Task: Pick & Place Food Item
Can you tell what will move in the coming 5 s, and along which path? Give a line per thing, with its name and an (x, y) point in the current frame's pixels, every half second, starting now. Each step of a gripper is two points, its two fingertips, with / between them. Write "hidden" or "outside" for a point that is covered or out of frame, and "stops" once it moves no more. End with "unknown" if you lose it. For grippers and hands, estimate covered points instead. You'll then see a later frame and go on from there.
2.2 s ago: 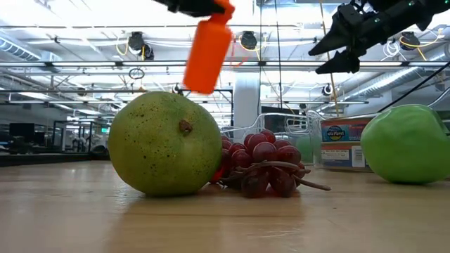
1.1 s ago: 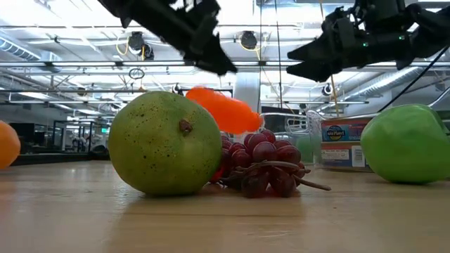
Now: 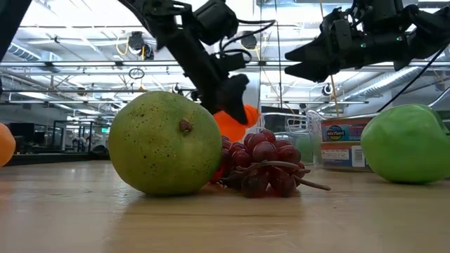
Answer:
orange plastic bottle: (226, 127) (226, 128) (226, 128) (227, 128) (229, 127) (237, 126) (249, 133) (249, 138) (246, 140) (246, 145) (244, 146)
robot's left gripper: (232, 120)/(245, 123) (225, 131)/(234, 135) (232, 103)/(232, 103) (215, 106)/(223, 106) (212, 137)/(228, 141) (214, 146)/(221, 150) (223, 110)/(224, 111) (229, 108)/(235, 108) (215, 122)/(213, 116) (213, 131)/(199, 133) (216, 155)/(209, 161)
robot's right gripper: (287, 57)/(286, 70) (287, 57)/(286, 70) (287, 57)/(286, 70) (287, 57)/(286, 71) (288, 57)/(286, 71) (287, 57)/(286, 71) (290, 61)/(286, 76) (295, 71)/(290, 85) (294, 90)/(276, 105) (291, 99)/(275, 111) (292, 101)/(275, 111)

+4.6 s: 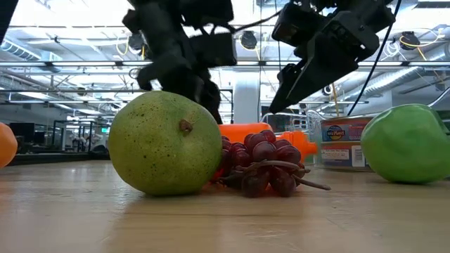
orange plastic bottle: (246, 145) (244, 146) (241, 147) (241, 144) (241, 126) (245, 100) (267, 78) (307, 92) (338, 124) (348, 138) (348, 141)
robot's left gripper: (217, 139)/(205, 144) (218, 154)/(212, 159) (218, 154)/(212, 159) (218, 154)/(212, 159) (222, 103)/(221, 98) (206, 29)/(197, 10) (174, 48)/(165, 31) (164, 67)/(158, 54) (164, 62)/(156, 48) (164, 62)/(156, 48) (154, 55)/(140, 29)
robot's right gripper: (290, 99)/(274, 111) (292, 101)/(275, 111) (284, 128)/(272, 125) (286, 159)/(276, 152) (280, 138)/(273, 135) (294, 106)/(288, 108) (307, 89)/(305, 89) (336, 100)/(341, 96) (365, 126)/(370, 121) (361, 128)/(369, 119) (341, 94)/(352, 91)

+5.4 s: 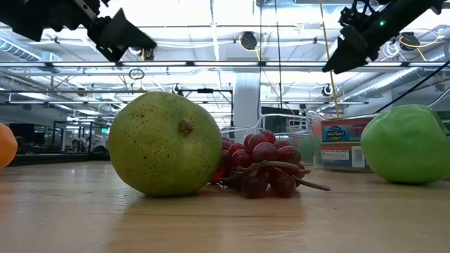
round orange fruit: (0, 145) (0, 145) (0, 145) (0, 145) (0, 145) (0, 145) (0, 145) (0, 145) (43, 146) (28, 147) (19, 146)
yellow mango: hidden hidden hidden hidden hidden (40, 156) (78, 157) (85, 157) stops
robot's left gripper: (130, 12)/outside (130, 13)/outside (111, 39)/(63, 29) outside outside (91, 99)/(67, 115) (20, 93)/outside outside (66, 123)/(46, 129) outside outside
robot's right gripper: (325, 69)/(334, 71) (314, 59)/(321, 64) (308, 59)/(315, 64) stops

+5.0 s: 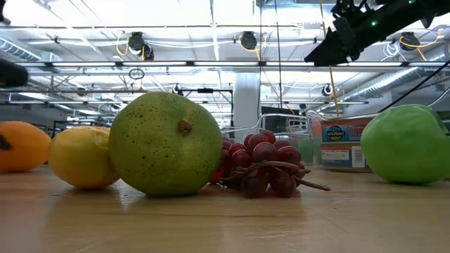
round orange fruit: (19, 146) (20, 146) (23, 146) (22, 146) (45, 147) (63, 148) hidden hidden hidden hidden hidden
red bell pepper: hidden (0, 149) (2, 149) (1, 149) (1, 148) (0, 148) (0, 149) (46, 148) hidden hidden (112, 149)
robot's left gripper: outside (125, 87)/(111, 104) (89, 57)/(86, 42) (57, 34)/(43, 5) outside (76, 143)/(84, 153) outside outside (63, 88)/(75, 99) (61, 122)/(72, 136) (168, 143)/(177, 138)
robot's right gripper: (308, 59)/(315, 64) (305, 55)/(313, 60) (297, 48)/(298, 60) (266, 47)/(263, 56) (266, 51)/(264, 58) (265, 47)/(262, 54) stops

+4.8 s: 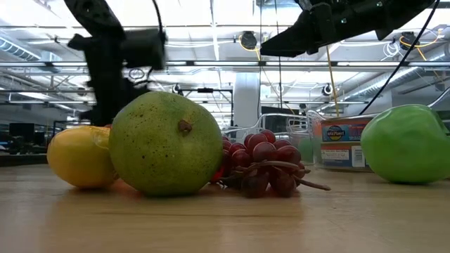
round orange fruit: hidden (316, 148) (416, 149) (443, 148) (448, 148) stops
green apple: (408, 144) (408, 144) hidden hidden hidden hidden hidden hidden hidden (327, 16) (284, 84)
robot's left gripper: (113, 156)/(125, 159) (177, 119)/(185, 114) (174, 116)/(189, 110) (176, 114)/(194, 107) (178, 112)/(194, 107) (177, 113)/(195, 106) (176, 116)/(198, 102) (177, 116)/(198, 102) (189, 105)/(208, 87) (200, 92)/(218, 70) (201, 90)/(218, 68)
robot's right gripper: (265, 47)/(262, 53) (285, 66)/(275, 75) (366, 86)/(333, 98) (446, 37)/(371, 73) outside outside outside outside outside (319, 2)/(320, 13) (278, 84)/(285, 86)

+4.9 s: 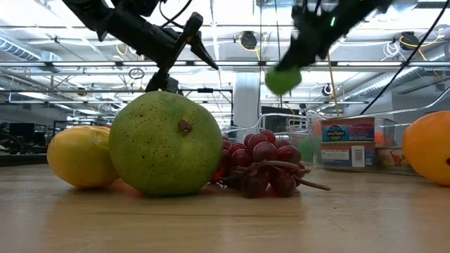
round orange fruit: (448, 148) (448, 148) (447, 148) (447, 148) (445, 148) (438, 146) (367, 66) (284, 54) (262, 85) (262, 106) (266, 112)
green apple: (283, 79) (288, 103) (293, 127) (297, 147) stops
robot's left gripper: (201, 90)/(218, 67) (201, 90)/(218, 68) (201, 90)/(218, 67) (201, 89)/(218, 68) (201, 90)/(219, 67) (203, 88)/(219, 66) (186, 55)/(189, 30) (144, 47)/(128, 22) (121, 63)/(100, 43) (121, 68)/(100, 49) (121, 71)/(103, 54)
robot's right gripper: (280, 71)/(287, 74) (277, 99)/(283, 104) (288, 23)/(278, 45) outside/(388, 47) outside/(402, 128) outside/(404, 143) (389, 48)/(343, 67) (277, 40)/(268, 56) (259, 79)/(264, 85) (260, 107)/(266, 108) (260, 107)/(264, 103)

